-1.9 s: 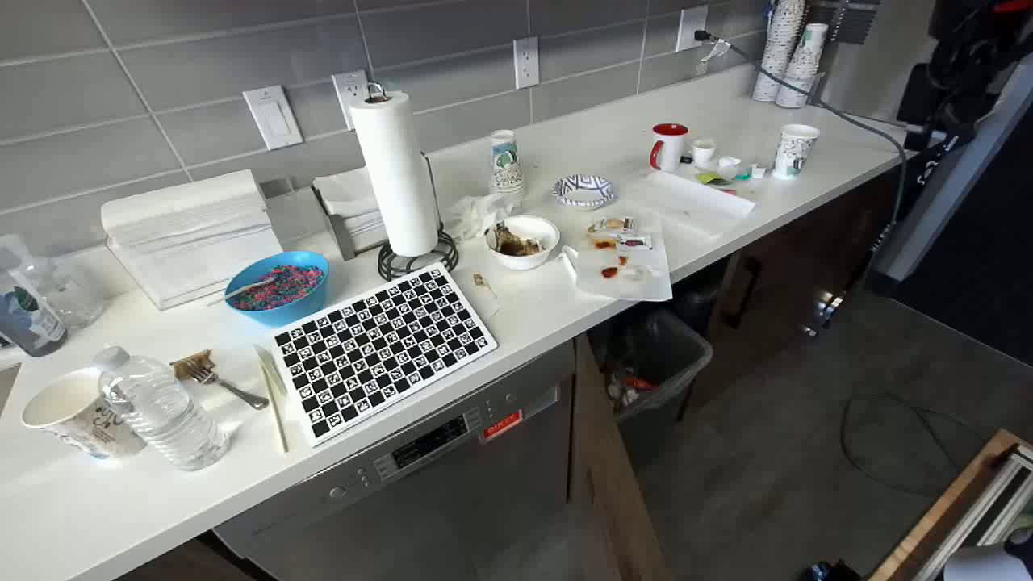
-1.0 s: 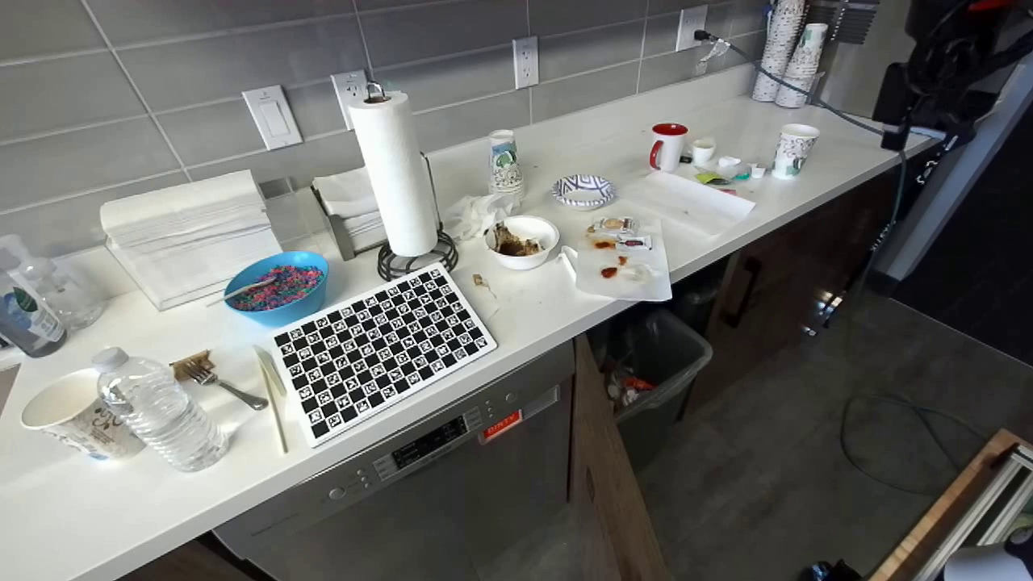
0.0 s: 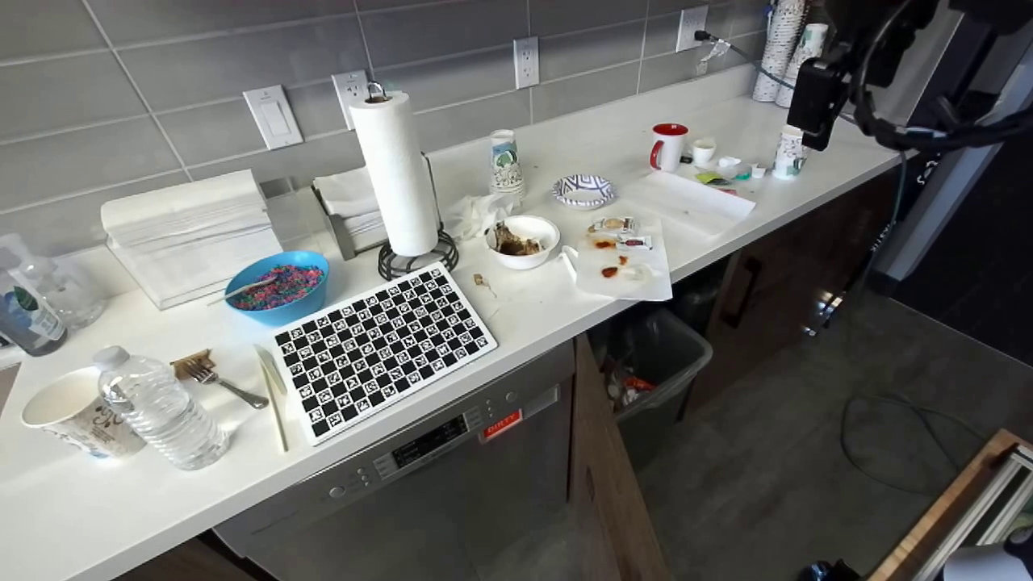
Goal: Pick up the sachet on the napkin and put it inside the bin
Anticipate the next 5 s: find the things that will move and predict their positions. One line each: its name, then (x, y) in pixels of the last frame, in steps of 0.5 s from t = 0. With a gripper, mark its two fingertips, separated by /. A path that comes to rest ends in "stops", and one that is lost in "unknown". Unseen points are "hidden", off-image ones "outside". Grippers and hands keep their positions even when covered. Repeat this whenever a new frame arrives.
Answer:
gripper: (878, 80)/(820, 138) (856, 71)/(791, 118) (755, 123)/(698, 137) (668, 194)/(619, 200) (661, 197)/(612, 203) (662, 216)/(615, 223) (664, 221)/(621, 226) (658, 227)/(616, 231) (668, 235)/(627, 240) (661, 238)/(628, 242) (651, 240)/(629, 243)

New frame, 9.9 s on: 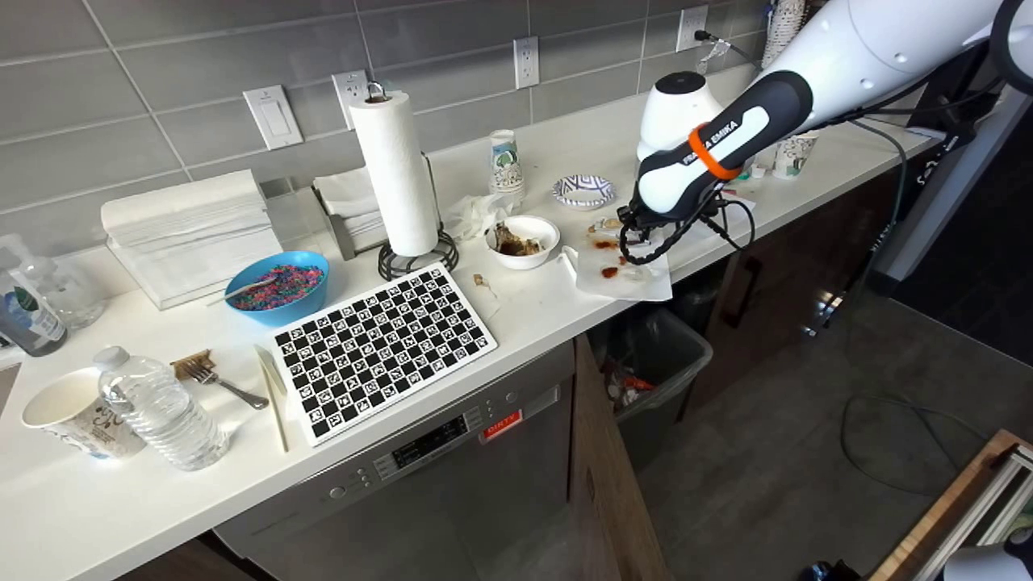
torn ketchup sachet: (633, 240) (633, 238) (633, 224) (641, 225) (662, 241) (687, 266) (696, 281) (706, 298) (720, 321) (717, 344) (713, 364)
gripper: (643, 237)/(643, 237) (639, 234)/(639, 234) (646, 215)/(645, 215) (658, 214)/(658, 214) (672, 231)/(672, 231) (699, 256)/(699, 256) (701, 260)/(701, 260) (715, 288)/(715, 288) (728, 308)/(728, 309) (732, 338)/(731, 338) (721, 359)/(721, 359)

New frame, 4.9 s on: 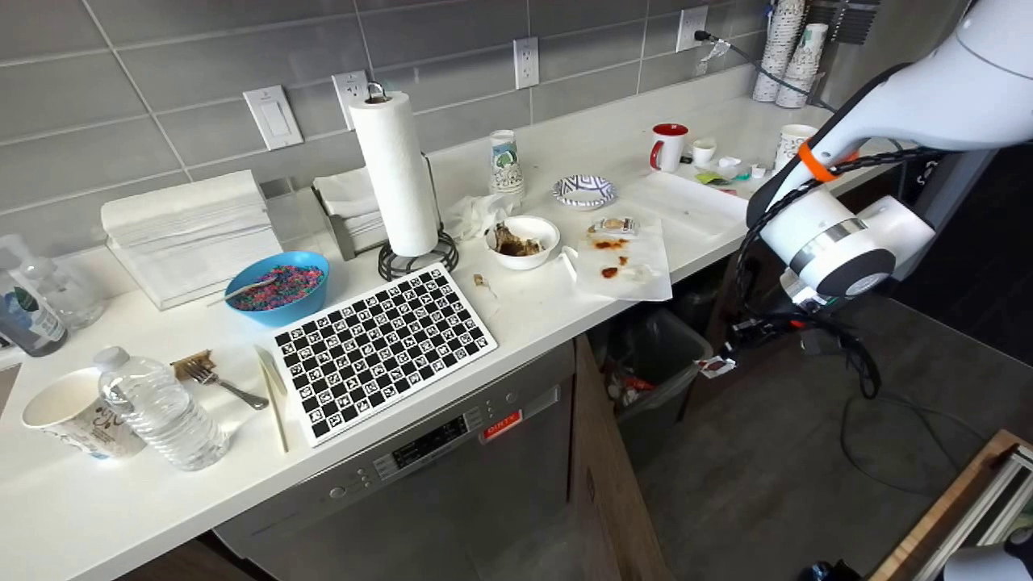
torn ketchup sachet: (715, 365) (698, 361) (680, 356) (665, 352) (652, 347) (636, 346) (627, 368) (628, 395) stops
gripper: (722, 357)/(721, 357) (716, 358)/(715, 358) (687, 346)/(686, 346) (672, 348)/(672, 348) (660, 345)/(660, 345) (645, 336)/(645, 336) (645, 335)/(636, 332) (656, 340)/(633, 331) (683, 364)/(655, 362) (729, 380)/(697, 387) (738, 363)/(709, 376)

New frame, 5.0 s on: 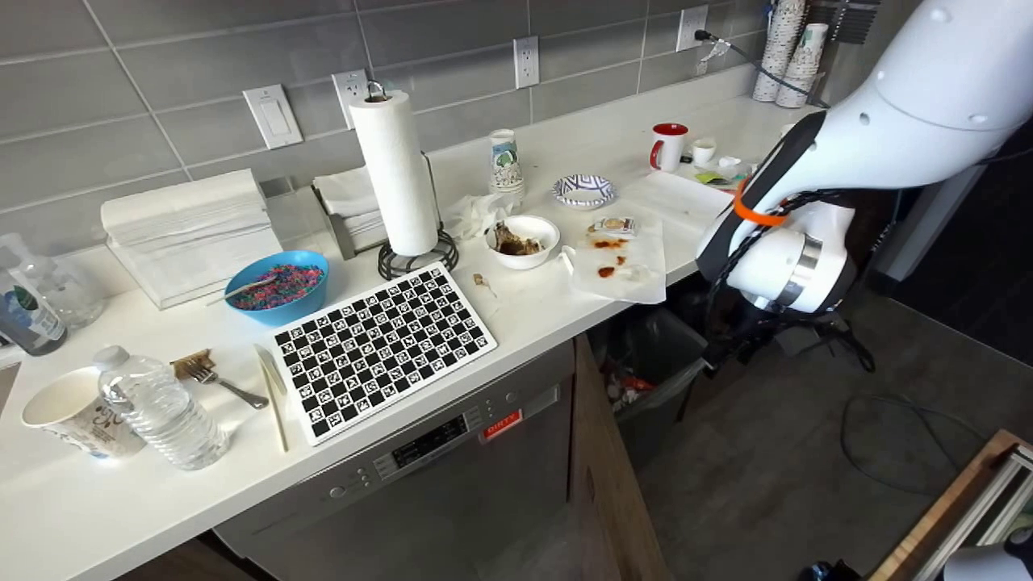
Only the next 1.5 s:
gripper: (738, 363)/(709, 376) (748, 348)/(722, 369) (736, 315)/(709, 336) (727, 289)/(700, 307)

